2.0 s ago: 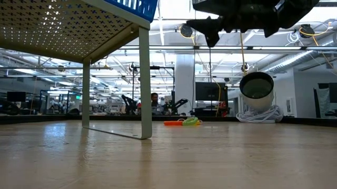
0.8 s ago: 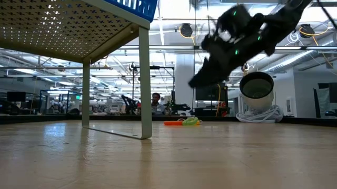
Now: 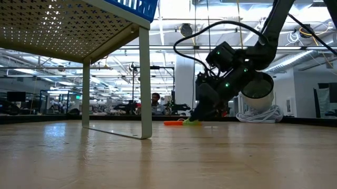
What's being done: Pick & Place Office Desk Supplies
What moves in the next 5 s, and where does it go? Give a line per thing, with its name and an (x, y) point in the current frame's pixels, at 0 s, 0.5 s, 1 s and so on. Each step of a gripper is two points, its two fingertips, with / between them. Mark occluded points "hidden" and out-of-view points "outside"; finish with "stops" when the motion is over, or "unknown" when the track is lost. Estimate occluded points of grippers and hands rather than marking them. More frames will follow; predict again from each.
green coil keychain: (191, 122) (191, 118) (185, 94) (181, 51) (179, 24) (177, 17) (175, 13) (173, 8) hidden hidden hidden
robot's left gripper: outside outside outside (149, 9)/outside (171, 31)/(180, 21) (178, 29)/(187, 17) (180, 28)/(187, 16) (183, 24)/(183, 23) outside outside outside
robot's right gripper: (194, 119)/(197, 120) (193, 117)/(194, 117) (185, 88)/(185, 88) (182, 44)/(182, 45) (179, 23)/(179, 23) (178, 15)/(178, 16) (179, 8)/(179, 9) (179, 8)/(179, 9) (193, 11)/(192, 17) (206, 21)/(205, 25) (206, 22)/(205, 26)

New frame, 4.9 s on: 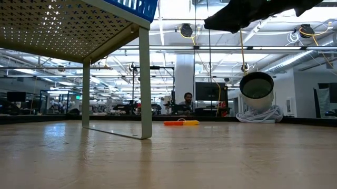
yellow coil keychain: (191, 123) (191, 123) (191, 123) (191, 123) (193, 123) (197, 117) (188, 83) (180, 50) (178, 41) (178, 27) (177, 21)
blue plastic basket: (117, 13) (117, 13) (117, 13) (117, 13) (117, 13) (117, 13) (117, 13) (117, 13) (118, 13) (133, 18) (138, 18)
robot's left gripper: outside outside outside outside (125, 17)/(124, 1) (124, 19)/(124, 2) (126, 21)/(127, 7) (139, 24)/(142, 10) (161, 28)/(166, 20) (168, 32)/(174, 27) (166, 39)/(172, 35)
robot's right gripper: (206, 22)/(205, 25) (204, 29)/(203, 32) (196, 92)/(198, 91) (191, 117)/(192, 115) (206, 134)/(207, 132) (206, 121)/(206, 121) (191, 66)/(191, 66) (186, 40)/(186, 41) (186, 35)/(186, 36) (185, 19)/(185, 19) (185, 16)/(185, 16)

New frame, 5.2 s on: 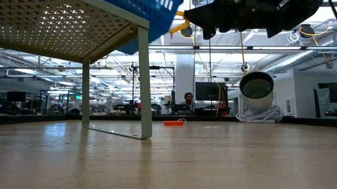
yellow coil keychain: (176, 22) (176, 23) (175, 10) hidden hidden hidden hidden hidden hidden hidden hidden
blue plastic basket: (137, 17) (125, 15) (125, 15) (124, 15) (124, 15) (124, 15) (124, 15) (124, 15) (124, 15) (124, 15) (119, 13)
robot's left gripper: (165, 34)/(169, 29) (147, 22)/(150, 16) outside (155, 3)/outside (155, 4)/outside outside outside outside outside outside outside
robot's right gripper: (185, 17)/(185, 17) (185, 17)/(185, 17) (185, 9)/(185, 9) outside outside outside (176, 1)/(174, 6) (177, 6)/(175, 10) (181, 21)/(178, 26) (161, 23)/(158, 28) (148, 23)/(146, 28)

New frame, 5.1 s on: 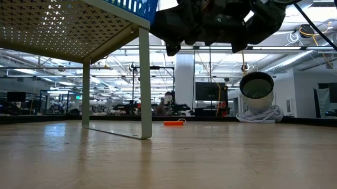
orange coil keychain: (174, 123) (174, 123) (174, 123) (174, 123) (168, 84) (165, 23) (166, 9) (165, 8) (158, 1) hidden hidden
robot's left gripper: outside outside outside outside outside (155, 3)/outside (160, 9)/(162, 1) (162, 4)/(162, 4) outside outside outside
robot's right gripper: (148, 23)/(146, 28) (160, 69)/(160, 71) (175, 122)/(176, 120) (182, 132)/(182, 132) (168, 79)/(168, 79) (169, 1)/(168, 1) outside outside outside/(176, 8) (195, 13)/(189, 24) (196, 12)/(191, 24)

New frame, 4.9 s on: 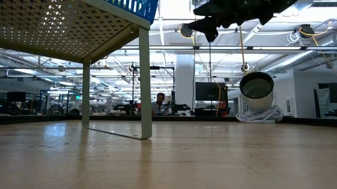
robot's left gripper: outside outside (75, 14)/(58, 1) (79, 49)/(84, 41) (77, 61)/(86, 56) stops
robot's right gripper: (194, 13)/(189, 25) (223, 13)/(218, 22) (244, 33)/(240, 39) (252, 44)/(248, 49) (254, 52)/(250, 56) (254, 52)/(250, 56) (254, 62)/(250, 66) stops

